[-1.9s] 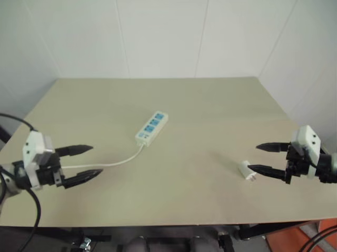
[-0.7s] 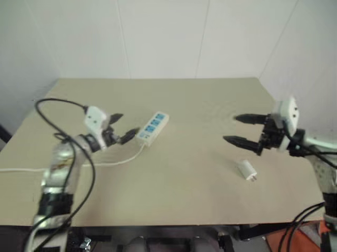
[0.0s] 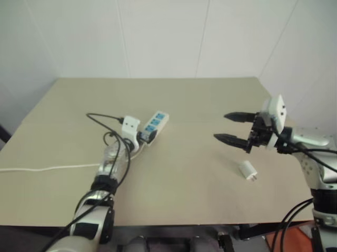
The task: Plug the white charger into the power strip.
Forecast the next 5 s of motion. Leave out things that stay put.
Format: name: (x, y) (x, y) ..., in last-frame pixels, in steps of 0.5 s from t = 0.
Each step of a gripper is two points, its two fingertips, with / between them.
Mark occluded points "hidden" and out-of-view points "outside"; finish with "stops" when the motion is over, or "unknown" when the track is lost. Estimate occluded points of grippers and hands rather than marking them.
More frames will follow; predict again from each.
white power strip with blue sockets: (152, 129) (156, 128) (156, 128) (158, 129) (162, 132) (171, 151) (177, 172) (179, 180) (178, 177) stops
left gripper: (139, 123)/(156, 131) (142, 128)/(159, 134) (144, 130)/(161, 136) (146, 131)/(161, 137) (149, 134)/(163, 142) (157, 148)/(167, 162) (162, 163)/(167, 182) (164, 170)/(168, 191) (162, 167)/(168, 188) stops
right gripper: (224, 116)/(213, 135) (222, 115)/(212, 134) (224, 113)/(213, 133) (224, 110)/(214, 130) (225, 108)/(214, 128) (227, 109)/(216, 128) (230, 112)/(219, 130) (240, 118)/(228, 132) (248, 136)/(242, 143) (242, 152)/(237, 158) (239, 155)/(235, 162)

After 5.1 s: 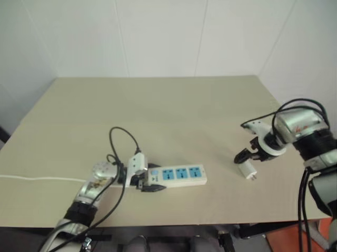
white power strip with blue sockets: (177, 176) (176, 176) (175, 176) (174, 175) (172, 174) (170, 169) (172, 169) (173, 171) (173, 173) stops
white charger: (247, 170) (247, 170) (245, 169) (240, 157) (233, 138) (193, 126) (169, 145) (164, 150) (160, 155) (161, 159) (160, 161)
left gripper: (161, 166)/(166, 187) (161, 166)/(166, 187) (159, 167)/(165, 188) (158, 166)/(163, 187) (157, 165)/(162, 185) (156, 160)/(160, 179) (158, 159)/(162, 179) (158, 161)/(162, 181) (158, 163)/(162, 182) stops
right gripper: (239, 155)/(234, 162) (238, 158)/(232, 165) (237, 160)/(231, 167) (232, 150)/(228, 155) (224, 132)/(221, 135) (187, 116)/(182, 123) (164, 137)/(161, 145) (160, 142)/(156, 150) (156, 146)/(152, 155) (156, 150)/(153, 160) (155, 153)/(152, 162)

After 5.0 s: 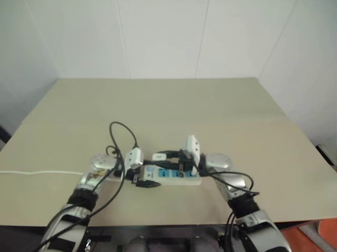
white charger: (160, 161) (160, 163) (159, 163) (160, 166) (161, 166) (164, 168) stops
left gripper: (157, 164)/(161, 184) (157, 164)/(161, 185) (156, 165)/(160, 185) (155, 166)/(159, 187) (156, 166)/(160, 187) (157, 166)/(161, 188) (156, 167)/(160, 188) (156, 167)/(160, 188) (156, 167)/(160, 188) (155, 165)/(156, 188) (117, 152)/(118, 178)
right gripper: (155, 153)/(152, 162) (155, 155)/(152, 164) (155, 154)/(152, 164) (155, 157)/(152, 167) (156, 159)/(153, 168) (160, 161)/(157, 170) (158, 161)/(156, 171) (158, 161)/(155, 171) (164, 158)/(161, 178) (175, 156)/(173, 177) (218, 146)/(214, 168)

